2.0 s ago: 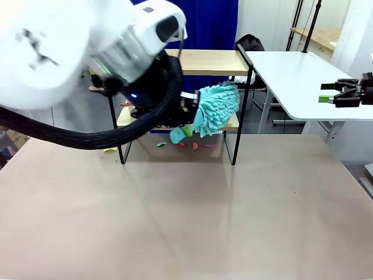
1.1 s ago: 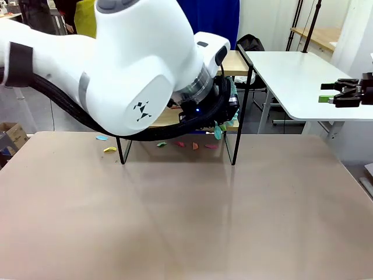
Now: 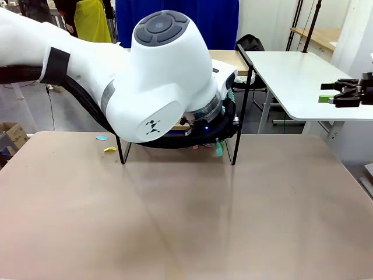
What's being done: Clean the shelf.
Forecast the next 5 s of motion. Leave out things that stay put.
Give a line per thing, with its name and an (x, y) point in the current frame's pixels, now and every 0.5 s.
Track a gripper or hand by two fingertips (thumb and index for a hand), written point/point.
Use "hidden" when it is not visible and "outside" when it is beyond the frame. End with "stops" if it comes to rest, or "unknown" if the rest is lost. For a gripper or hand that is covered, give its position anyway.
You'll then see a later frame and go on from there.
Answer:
turquoise microfiber duster: (220, 117) (170, 119) (127, 121) (124, 103) (144, 105) (167, 114) (140, 151) (101, 195) (93, 202) stops
robot's left gripper: (223, 144)/(218, 145) (179, 147)/(174, 147) (118, 150)/(113, 150) (113, 131)/(107, 130) (124, 128)/(119, 127) (128, 135)/(125, 134) (71, 172)/(72, 169) (13, 185)/(15, 181) (9, 180)/(11, 177) stops

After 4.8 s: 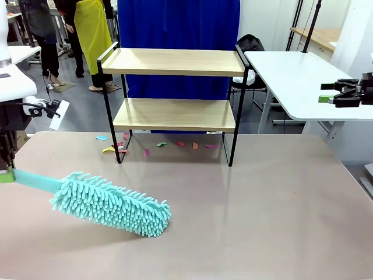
turquoise microfiber duster: (93, 203) (93, 203) (93, 203) (96, 202) (102, 199) (126, 188) (175, 161) (197, 151) (202, 154) (208, 154) (217, 150)
robot's left gripper: (8, 181)/(10, 177) (8, 181)/(10, 177) (8, 181)/(10, 177) (8, 181)/(10, 177) (8, 181)/(10, 177) (48, 182)/(48, 179) (131, 168)/(127, 166) (157, 161)/(153, 160) (160, 163)/(156, 162) (199, 165)/(194, 165) (210, 163)/(205, 163)

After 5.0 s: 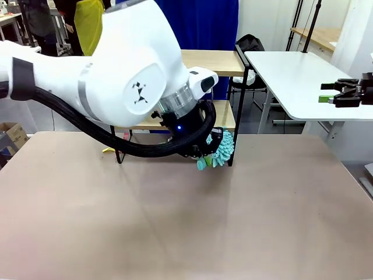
turquoise microfiber duster: (217, 150) (217, 149) (214, 149) (216, 156) (205, 156) (166, 155) (135, 156) (135, 153) (134, 151) (134, 149) (130, 150)
robot's left gripper: (210, 163)/(205, 163) (218, 165)/(213, 166) (218, 166)/(214, 167) (222, 178)/(218, 179) (211, 175)/(207, 176) (171, 176)/(167, 177) (127, 177)/(122, 178) (133, 171)/(129, 172) (135, 164)/(131, 165) (122, 164)/(118, 165) (102, 167)/(97, 167)

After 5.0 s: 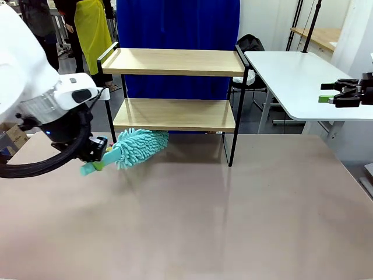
turquoise microfiber duster: (130, 150) (113, 163) (96, 175) (99, 178) (104, 179) (111, 172) (132, 161) (184, 145) (198, 146) stops
robot's left gripper: (102, 167)/(97, 167) (67, 163)/(63, 162) (10, 183)/(10, 179) (32, 172)/(32, 168) (18, 175)/(18, 171) (18, 175)/(18, 171) (54, 158)/(54, 153) (107, 154)/(107, 150) (121, 155)/(121, 151) stops
robot's right gripper: (321, 88)/(319, 98) (321, 88)/(319, 98) (321, 88)/(319, 98) (321, 88)/(319, 98) (321, 88)/(319, 98) (321, 88)/(319, 98) (299, 67)/(303, 78) (276, 88)/(289, 97) (270, 101)/(284, 110) (275, 117)/(285, 131) (269, 133)/(280, 150)

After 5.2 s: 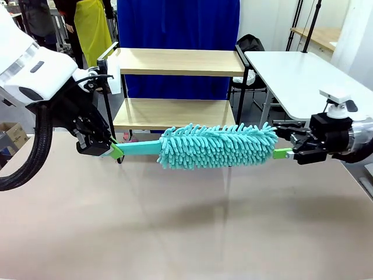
turquoise microfiber duster: (196, 146) (196, 146) (196, 146) (196, 146) (196, 150) (196, 151) (197, 148) (206, 119) (248, 34) (318, 22) (341, 52)
robot's left gripper: (120, 155)/(119, 151) (119, 155)/(119, 151) (119, 155)/(119, 151) (119, 155)/(119, 151) (116, 160)/(116, 140) (87, 123)/(84, 106) (18, 115)/(25, 98) stops
robot's right gripper: (261, 136)/(273, 153) (240, 141)/(249, 153) (238, 143)/(243, 150) (239, 147)/(241, 150) (239, 149)/(241, 152) (239, 149)/(241, 152) (239, 149)/(242, 152) (249, 121)/(251, 124) (292, 43)/(292, 45) (355, 34)/(351, 35) outside/(369, 64)

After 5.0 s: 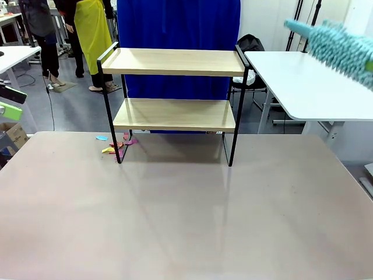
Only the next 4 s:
turquoise microfiber duster: (341, 52) (328, 94) (327, 96) (327, 97) (326, 98) (326, 98) (326, 98) (326, 96) (326, 94)
human hand on the right: outside outside outside outside outside (295, 72)/(285, 89) (297, 75)/(285, 83) stops
robot's right gripper: outside/(369, 64) (350, 103)/(346, 104) (348, 106)/(344, 107) (348, 106)/(344, 107) (348, 106)/(344, 107) (348, 106)/(344, 107) (356, 105)/(339, 108) (362, 105)/(337, 109) outside/(368, 68)

